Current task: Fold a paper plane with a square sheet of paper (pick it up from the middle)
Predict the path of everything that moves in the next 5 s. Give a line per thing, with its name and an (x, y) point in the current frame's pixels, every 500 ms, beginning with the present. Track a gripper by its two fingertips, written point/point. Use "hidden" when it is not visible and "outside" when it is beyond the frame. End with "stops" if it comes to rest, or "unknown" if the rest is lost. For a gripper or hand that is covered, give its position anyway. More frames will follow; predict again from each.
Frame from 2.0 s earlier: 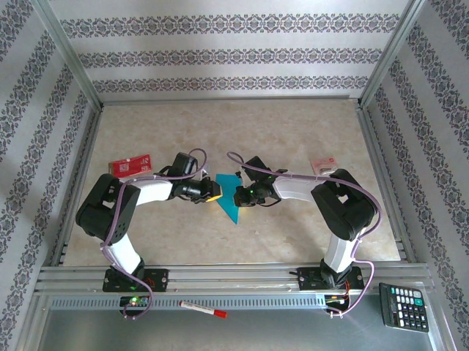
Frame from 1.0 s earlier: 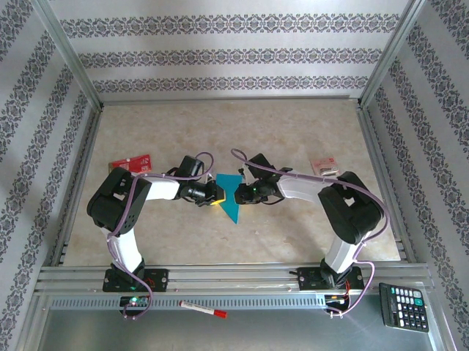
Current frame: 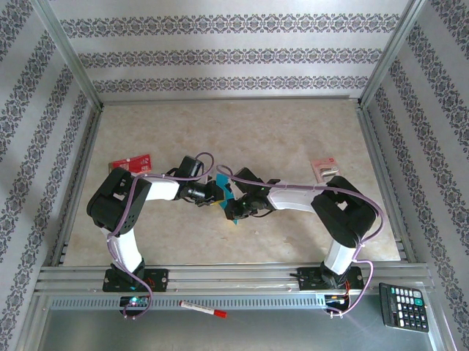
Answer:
robot's left gripper: (224, 200)/(225, 200) (224, 201)/(225, 200) (223, 201)/(225, 200) (225, 201)/(226, 201) (230, 206)/(230, 206) (229, 207)/(229, 207) (229, 207)/(229, 207) (229, 207)/(229, 207) (229, 207)/(229, 207) (226, 212)/(226, 212) (230, 213)/(230, 213)
robot's right gripper: (228, 216)/(228, 216) (230, 218)/(230, 218) (233, 223)/(233, 223) (233, 223)/(233, 223) (233, 223)/(233, 223) (233, 224)/(233, 224) (239, 230)/(239, 230) (232, 217)/(232, 217) (233, 223)/(233, 223) stops

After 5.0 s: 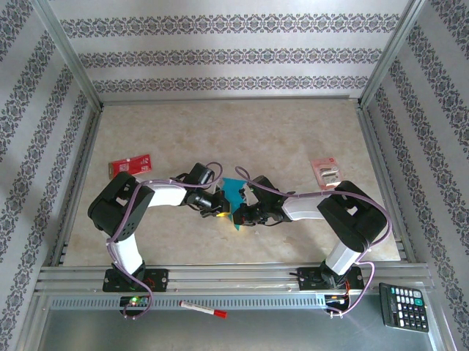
robot's left gripper: (230, 213)/(230, 213) (228, 209)/(228, 208) (222, 200)/(223, 199) (212, 197)/(217, 194) (216, 204)/(224, 199) (219, 204)/(227, 199) (218, 204)/(226, 200) (220, 203)/(227, 199) (223, 201)/(227, 199) (222, 196)/(222, 196) (220, 195)/(220, 195)
robot's right gripper: (234, 222)/(234, 222) (234, 223)/(234, 223) (234, 223)/(234, 223) (235, 216)/(237, 217) (239, 207)/(239, 207) (242, 209)/(242, 209) (242, 209)/(242, 209) (242, 208)/(242, 208) (243, 208)/(243, 208) (234, 205)/(239, 203) (221, 212)/(232, 208)

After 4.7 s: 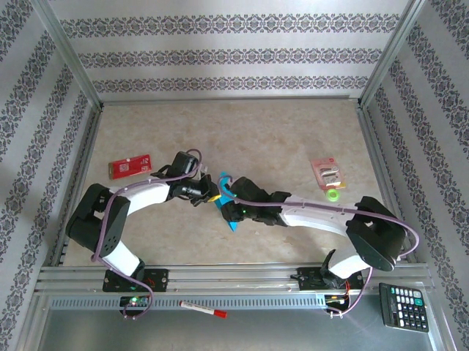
robot's left gripper: (220, 195)/(221, 195) (219, 196)/(219, 195) (218, 196)/(218, 196) (218, 196)/(218, 196) (218, 197)/(218, 197) (217, 198)/(218, 198) (218, 198)/(218, 198) (218, 198)/(218, 198) (207, 190)/(212, 185) (213, 202)/(214, 201) (217, 204)/(218, 203)
robot's right gripper: (225, 210)/(234, 206) (221, 210)/(231, 207) (224, 210)/(232, 207) (227, 209)/(234, 207) (228, 209)/(233, 207) (228, 209)/(233, 207) (229, 208)/(232, 207) (230, 207)/(230, 207) (234, 206)/(234, 206) (232, 209)/(232, 209) (231, 210)/(231, 210)

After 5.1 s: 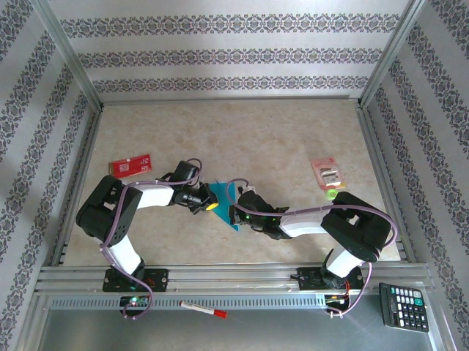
robot's left gripper: (217, 204)/(218, 204) (218, 204)/(218, 204) (217, 204)/(217, 204) (215, 202)/(217, 201) (227, 193)/(228, 193) (227, 197)/(228, 196) (229, 200)/(230, 199) (229, 202)/(231, 201) (229, 201)/(230, 201) (228, 199)/(230, 198) (227, 198)/(228, 197)

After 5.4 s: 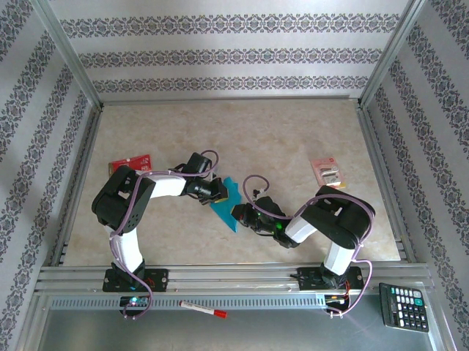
robot's right gripper: (233, 211)/(233, 211) (233, 211)/(233, 211) (233, 211)/(233, 211) (233, 211)/(233, 211) (239, 214)/(241, 216) (241, 217)/(245, 219) (232, 212)/(235, 213) (230, 216)/(232, 216) (232, 219)/(233, 219) stops

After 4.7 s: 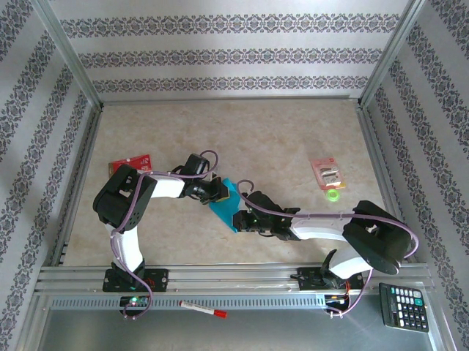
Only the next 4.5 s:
robot's right gripper: (234, 221)/(234, 221) (234, 224)/(234, 224) (234, 225)/(234, 225) (236, 225)/(236, 225) (233, 225)/(233, 225) (234, 228)/(234, 228) (235, 229)/(235, 229) (236, 233)/(236, 233) (238, 230)/(238, 230) (229, 221)/(229, 221)

